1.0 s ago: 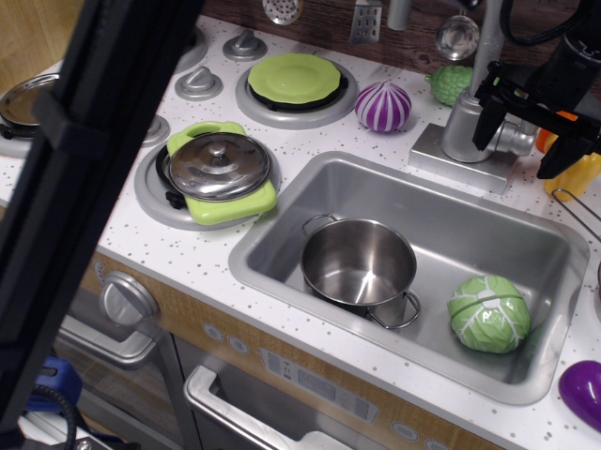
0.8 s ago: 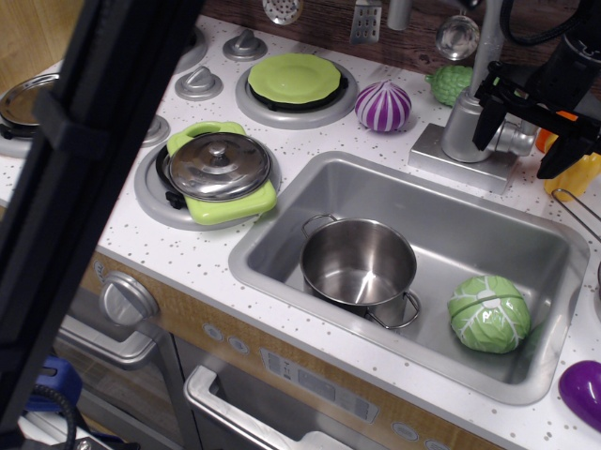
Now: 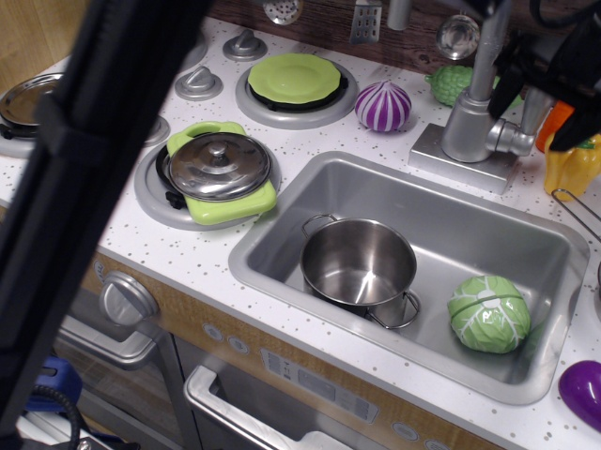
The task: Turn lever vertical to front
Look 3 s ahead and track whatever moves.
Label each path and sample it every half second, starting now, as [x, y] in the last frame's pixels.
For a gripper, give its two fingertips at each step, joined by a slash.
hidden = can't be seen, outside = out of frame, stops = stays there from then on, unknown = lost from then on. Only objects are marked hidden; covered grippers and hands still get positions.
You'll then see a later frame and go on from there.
gray faucet lever: [531, 114] [531, 114] [531, 114] [528, 122] [525, 129] [522, 140] [517, 152]
black gripper: [494, 116]/[556, 149] [499, 93]/[560, 125] [504, 80]/[565, 110] [507, 100]/[557, 122] [509, 120]/[549, 135] [505, 144]/[541, 153] [498, 169]/[533, 176]

